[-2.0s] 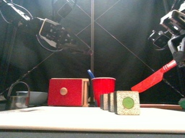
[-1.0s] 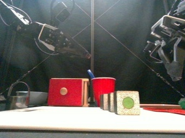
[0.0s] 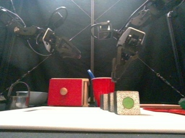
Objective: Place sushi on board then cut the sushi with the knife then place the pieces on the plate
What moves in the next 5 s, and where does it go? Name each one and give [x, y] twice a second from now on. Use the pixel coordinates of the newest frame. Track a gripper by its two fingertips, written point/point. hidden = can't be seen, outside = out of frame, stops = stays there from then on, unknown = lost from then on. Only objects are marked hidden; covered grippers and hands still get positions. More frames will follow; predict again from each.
sushi piece with red centre: [108, 102] [108, 102] [108, 102] [122, 96] [145, 87] hidden hidden hidden hidden hidden hidden
left gripper: [80, 56]/[79, 58] [75, 59]/[74, 60] [73, 61]/[72, 62] [72, 63]/[70, 64] [72, 62]/[70, 63] [72, 60]/[70, 61] [69, 54]/[68, 55] [69, 53]/[68, 54] [70, 50]/[69, 51] [71, 47]/[70, 49] [69, 50]/[68, 51]
right gripper: [114, 82]/[113, 78] [106, 92]/[104, 90] [108, 98]/[106, 97] [122, 95]/[120, 93] [143, 89]/[141, 88] [138, 99]/[134, 97] [135, 101]/[129, 101] [134, 99]/[125, 97] [123, 93]/[118, 92] [113, 92]/[112, 90] [113, 100]/[112, 98]

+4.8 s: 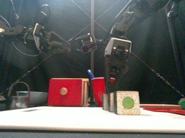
sushi piece with green centre: [111, 102] [115, 101] [154, 87] [149, 92] [145, 98] [142, 101] stops
sushi piece with red centre: [119, 102] [119, 102] [119, 102] [119, 102] [119, 102] [119, 102] [119, 102] [119, 102] [125, 97] [141, 84] [149, 91]
left gripper: [70, 49]/[69, 50] [69, 51]/[68, 53] [69, 52]/[67, 53] [68, 53]/[67, 54] [67, 53]/[66, 55] [67, 54]/[66, 55] [67, 54]/[66, 55] [68, 53]/[67, 55] [68, 54]/[67, 55] [67, 54]/[66, 56] [66, 55]/[65, 56]
right gripper: [111, 99]/[110, 98] [116, 100]/[114, 98] [152, 86]/[156, 85] [147, 92]/[152, 91] [142, 98]/[148, 97] [137, 101]/[142, 100] [131, 100]/[133, 99] [125, 100]/[124, 98] [127, 95]/[125, 93] [141, 84]/[142, 82] [148, 91]/[151, 90]

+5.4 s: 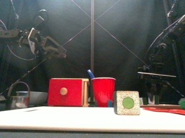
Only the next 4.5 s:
sushi piece with green centre: [127, 103] [127, 103] [127, 103] [127, 103] [139, 100] [160, 95] [171, 95] [167, 100] [166, 101] [166, 101]
right gripper: [151, 100]/[157, 99] [148, 97]/[157, 98] [145, 80]/[153, 83] [129, 89]/[130, 89] [136, 93]/[134, 91] [159, 93]/[160, 91] [171, 95]/[174, 94] [164, 100]/[172, 100] [159, 95]/[167, 96] [154, 85]/[160, 87]

